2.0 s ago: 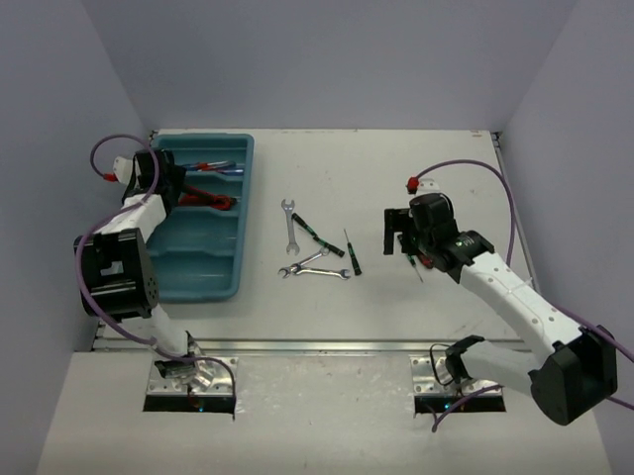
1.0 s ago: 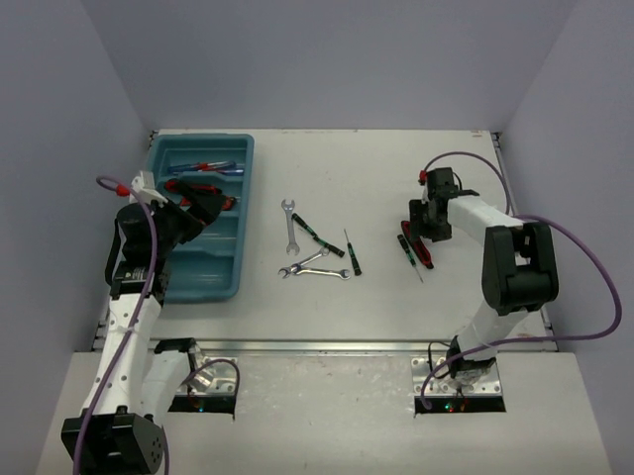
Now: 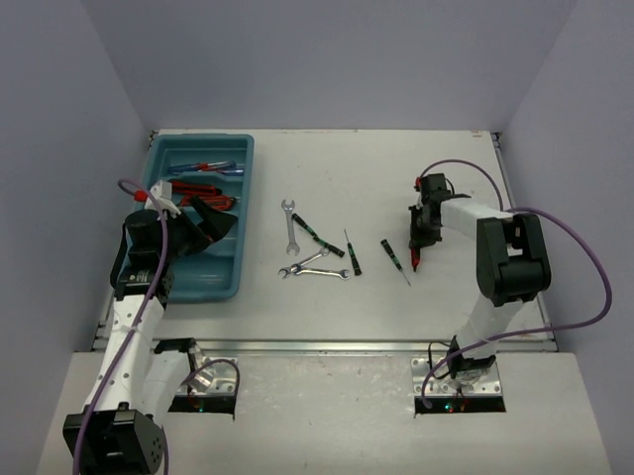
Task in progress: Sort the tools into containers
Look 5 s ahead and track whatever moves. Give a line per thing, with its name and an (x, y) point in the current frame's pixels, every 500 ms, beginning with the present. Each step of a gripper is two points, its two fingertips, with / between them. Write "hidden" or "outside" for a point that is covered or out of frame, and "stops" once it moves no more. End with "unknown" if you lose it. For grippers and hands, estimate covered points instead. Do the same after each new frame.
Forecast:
red and black utility knife: (415, 246) (408, 240) (334, 253) (320, 264) (315, 271) (228, 168) (192, 196) stops
green and black screwdriver: (395, 262) (386, 267) (381, 274) (380, 274) (380, 274) (380, 274) (380, 274) (380, 274) (380, 274) (383, 273) (388, 263)
robot's left gripper: (211, 229)/(235, 218) (245, 234)/(266, 228) (271, 224)/(282, 235) (308, 242)/(310, 261) (315, 241)/(315, 244) (201, 149)/(204, 147) (170, 196)/(181, 173) (143, 166)/(164, 135) (167, 201)/(197, 188) (179, 213)/(209, 202) (196, 215)/(223, 208)
robot's right gripper: (414, 246)/(417, 246) (399, 238)/(403, 238) (324, 255)/(325, 254) (312, 270)/(312, 268) (306, 277)/(306, 272) (380, 237)/(415, 236) (389, 248)/(424, 245) (364, 256)/(394, 251) (368, 267)/(380, 261) (379, 274)/(382, 272) (389, 266)/(391, 265)

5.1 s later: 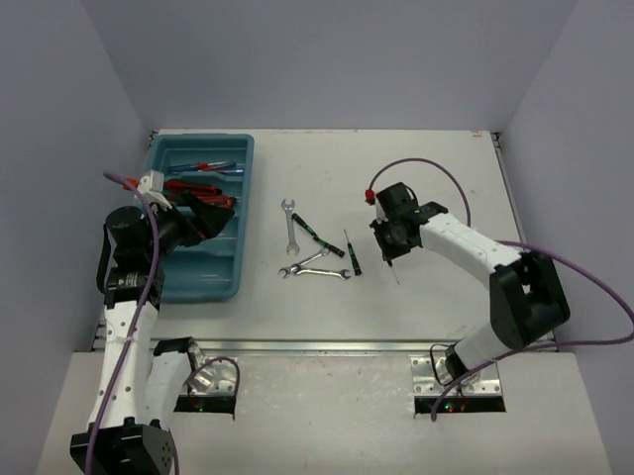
green and black screwdriver: (389, 260) (321, 261) (319, 259) (278, 250) (211, 236) (182, 240) (182, 240) hidden (182, 240) stops
green and black screwdriver: (352, 252) (352, 252) (352, 252) (352, 252) (352, 252) (352, 252) (354, 252) (352, 247) (338, 243) (322, 243) (260, 221)
robot's left gripper: (209, 216)/(233, 212) (295, 227)/(307, 236) (320, 226)/(323, 228) (305, 204)/(308, 204) (172, 194)/(174, 190) (164, 226)/(178, 195) (170, 192)/(191, 173) (225, 225)/(247, 215) (308, 233)/(318, 240) (330, 233)/(330, 233) (211, 187)/(211, 186)
robot's right gripper: (385, 258)/(387, 257) (321, 257)/(321, 257) (314, 259)/(315, 258) (323, 248)/(343, 232) (364, 247)/(394, 240) (359, 255)/(389, 250) (352, 262)/(365, 259) (359, 261)/(361, 260) (330, 253)/(331, 252) (327, 259)/(327, 258) (353, 239)/(381, 234)

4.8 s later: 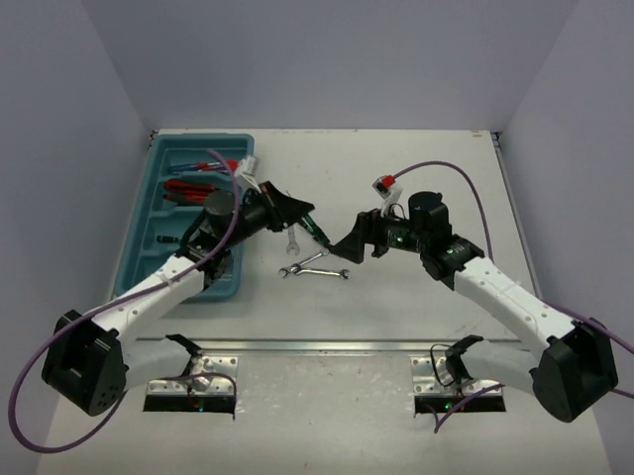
green and black screwdriver: (309, 221) (187, 221) (190, 236) hidden hidden hidden hidden (191, 241) (191, 241) (191, 241) hidden
green and black screwdriver: (325, 243) (325, 243) (325, 243) (329, 244) (329, 236) (308, 236) (278, 208) (191, 226) (188, 232) (191, 236) hidden
green and black screwdriver: (310, 232) (310, 232) (310, 232) (314, 230) (320, 229) (320, 229) (320, 229) (320, 229) (321, 231) (323, 233) (323, 240)
robot's left gripper: (308, 203)/(309, 203) (175, 213)/(175, 211) (171, 226)/(184, 196) (174, 221)/(193, 198) (234, 222)/(254, 211) (294, 221)/(304, 224) (308, 211)/(309, 211) (171, 214)/(172, 210) (163, 227)/(177, 197) (177, 220)/(199, 197) (266, 214)/(285, 212)
robot's right gripper: (332, 249)/(351, 238) (354, 247)/(383, 244) (329, 248)/(346, 238) (333, 250)/(336, 247) (338, 251)/(339, 250) (312, 246)/(312, 245) (307, 254)/(322, 236) (351, 233)/(382, 226) (327, 229)/(348, 219) (316, 227)/(316, 227) (330, 219)/(330, 219)

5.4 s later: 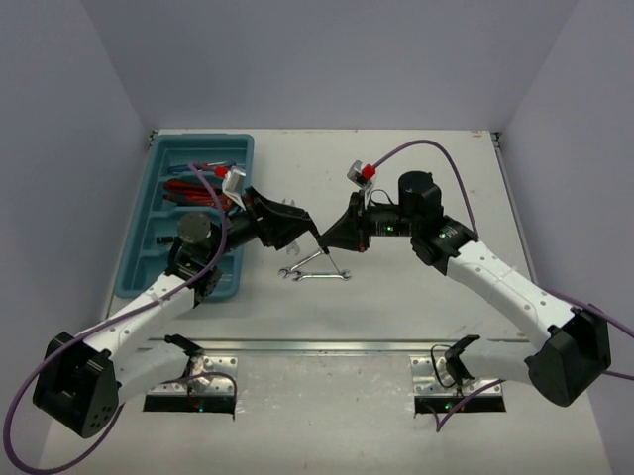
green and black screwdriver: (323, 246) (263, 237) (193, 226) (176, 231) hidden hidden hidden hidden hidden hidden hidden
large silver wrench: (290, 227) (290, 227) (290, 227) (290, 227) (290, 227) (290, 227) (290, 227) (290, 227) (290, 229) (291, 227) (295, 214)
robot's left gripper: (305, 210)/(313, 221) (314, 203)/(315, 204) (165, 200)/(167, 196) (171, 229)/(185, 199) (278, 175)/(312, 171) (284, 221)/(310, 220) (287, 222)/(303, 220) (283, 226)/(298, 225) (291, 227)/(293, 227) (290, 229)/(292, 229) (296, 211)/(298, 211)
robot's right gripper: (320, 240)/(320, 240) (318, 236)/(334, 220) (370, 228)/(402, 227) (356, 237)/(389, 237) (365, 235)/(400, 238) (393, 247)/(428, 249) (383, 256)/(417, 255) stops

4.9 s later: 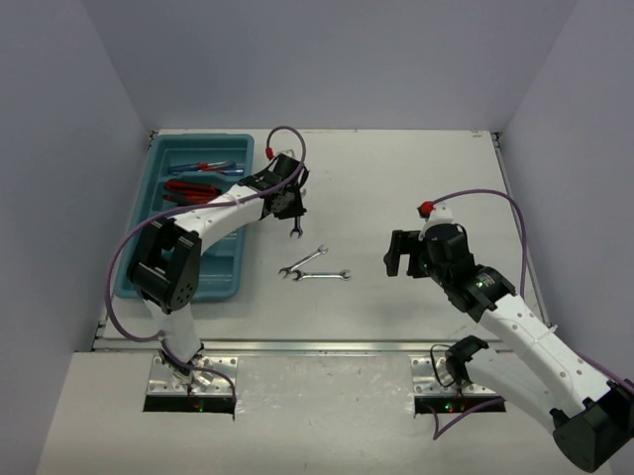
large silver wrench: (298, 211) (284, 228) (263, 240) (263, 240) (263, 240) (287, 245) (301, 243) (301, 243) (299, 243) (296, 246) (290, 249)
medium silver wrench: (322, 275) (322, 275) (322, 275) (322, 275) (322, 275) (326, 277) (340, 283) stops
robot's left gripper: (296, 212)/(298, 211) (292, 196)/(292, 196) (278, 228)/(301, 228) (259, 236)/(287, 242) (265, 230)/(287, 234) (296, 235)/(298, 235) (301, 231)/(309, 232) (297, 240)/(308, 242) (302, 241)/(303, 242) (298, 241)/(300, 242) (290, 244)/(291, 244)

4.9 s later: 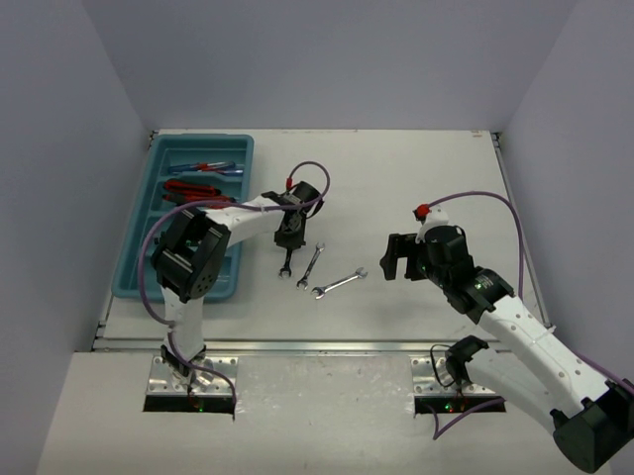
large silver wrench: (290, 250) (287, 242) (241, 214) (188, 255) (182, 271) (195, 282) stops
medium silver wrench: (340, 283) (340, 283) (340, 283) (340, 283) (340, 283) (340, 283) (340, 283) (340, 283) (341, 284) (344, 282) (352, 269)
robot's left gripper: (290, 246)/(292, 246) (288, 236)/(290, 237) (243, 205)/(245, 204) (176, 250)/(177, 248) (168, 268)/(169, 266) (169, 262)/(184, 229) (211, 219)/(245, 209) (217, 244)/(251, 240) (221, 239)/(254, 236) (221, 238)/(254, 236) (243, 233)/(270, 230)
robot's right gripper: (382, 260)/(415, 256) (382, 260)/(414, 256) (382, 260)/(414, 256) (380, 261)/(412, 257) (377, 262)/(409, 257) (374, 262)/(407, 259) (371, 261)/(403, 276) (336, 272)/(359, 290) (337, 288)/(340, 291) (345, 288)/(345, 288) (345, 263)/(345, 263)

